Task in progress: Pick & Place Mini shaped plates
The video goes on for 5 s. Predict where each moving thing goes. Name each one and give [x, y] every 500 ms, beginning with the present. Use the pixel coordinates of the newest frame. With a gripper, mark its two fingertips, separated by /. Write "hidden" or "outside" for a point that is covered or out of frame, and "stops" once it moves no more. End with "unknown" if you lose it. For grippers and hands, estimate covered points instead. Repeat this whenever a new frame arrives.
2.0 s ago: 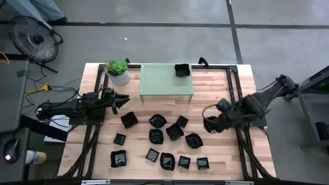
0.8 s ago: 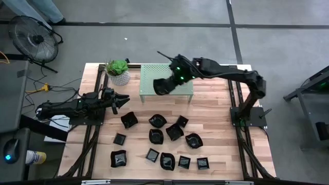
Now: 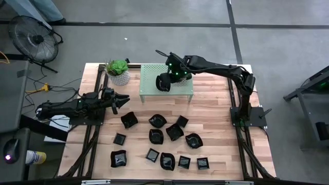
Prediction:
robot's right gripper: [169, 82]/[169, 82] [169, 81]/[169, 81] [169, 80]/[170, 80] [174, 77]/[176, 76] [198, 82]/[200, 80] [201, 102]/[203, 100] [201, 121]/[203, 119] [201, 129]/[202, 127] [200, 134]/[201, 132] [199, 134]/[200, 132] [198, 136]/[200, 133]

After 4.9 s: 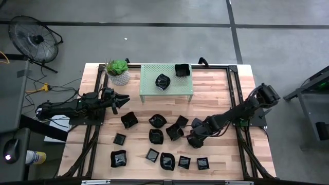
black leaf-shaped dish: [195, 141] [194, 141] [193, 142] [192, 142] [192, 142] [193, 142] [193, 143] [194, 143] [196, 143] [188, 130] [174, 112]
robot's right gripper: [198, 135]/[200, 133] [198, 138]/[201, 134] [198, 138]/[200, 134] [196, 138]/[199, 135] [195, 139]/[198, 135] [195, 139]/[198, 136] [196, 139]/[197, 137] [197, 138]/[197, 138] [199, 136]/[199, 136] [191, 124]/[191, 124] [178, 107]/[178, 107]

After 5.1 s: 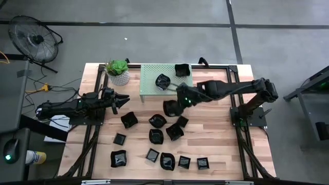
black leaf-shaped dish: [172, 108] [162, 89] [162, 86] [163, 82] stops
robot's right gripper: [176, 103]/[176, 103] [167, 85]/[167, 85] [166, 79]/[166, 79] [167, 77]/[167, 77] [169, 77]/[169, 77] [169, 77]/[169, 77] [168, 77]/[170, 77] [169, 83]/[172, 82] [186, 97]/[188, 96] [191, 118]/[193, 115] [193, 122]/[195, 120]

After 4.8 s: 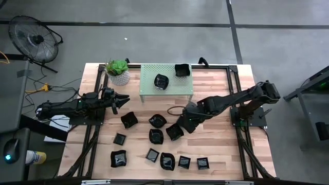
robot's right gripper: [192, 122]/[194, 120] [190, 120]/[192, 118] [189, 118]/[190, 116] [186, 118]/[187, 116] [185, 119]/[187, 117] [186, 119]/[186, 118] [186, 119]/[186, 119] [186, 119]/[186, 119] [189, 117]/[189, 117] stops

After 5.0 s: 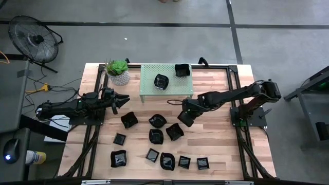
small black square plate: [184, 117] [181, 110] [177, 100] [175, 90] [176, 87] stops
robot's right gripper: [188, 115]/[188, 115] [186, 110]/[186, 110] [182, 99]/[182, 99] [180, 90]/[180, 90] [181, 88]/[181, 88] [181, 88]/[181, 88] [181, 88]/[181, 88] [182, 89]/[182, 89] [182, 88]/[183, 89] stops

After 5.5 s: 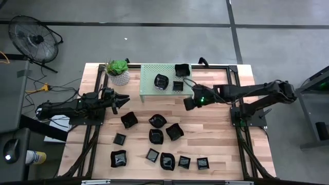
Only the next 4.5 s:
robot's right gripper: [184, 104]/[187, 104] [190, 117]/[193, 115] [186, 127]/[189, 125] [181, 129]/[184, 126] [178, 129]/[182, 126] [179, 128]/[181, 126] [178, 129]/[181, 127] [179, 129]/[181, 127] stops

